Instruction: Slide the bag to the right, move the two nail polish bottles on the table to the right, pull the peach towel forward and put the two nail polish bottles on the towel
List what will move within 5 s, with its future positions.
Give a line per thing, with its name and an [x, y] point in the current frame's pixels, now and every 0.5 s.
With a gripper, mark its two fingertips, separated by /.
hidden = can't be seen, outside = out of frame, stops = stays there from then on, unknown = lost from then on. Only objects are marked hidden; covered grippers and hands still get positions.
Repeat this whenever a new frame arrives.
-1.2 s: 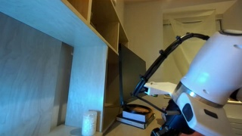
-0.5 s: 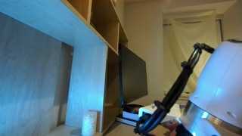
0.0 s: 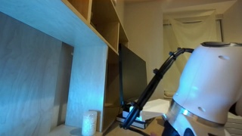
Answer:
gripper: outside outside outside outside outside outside outside [161, 132]/[165, 131] outside outside [182, 134]/[205, 134]

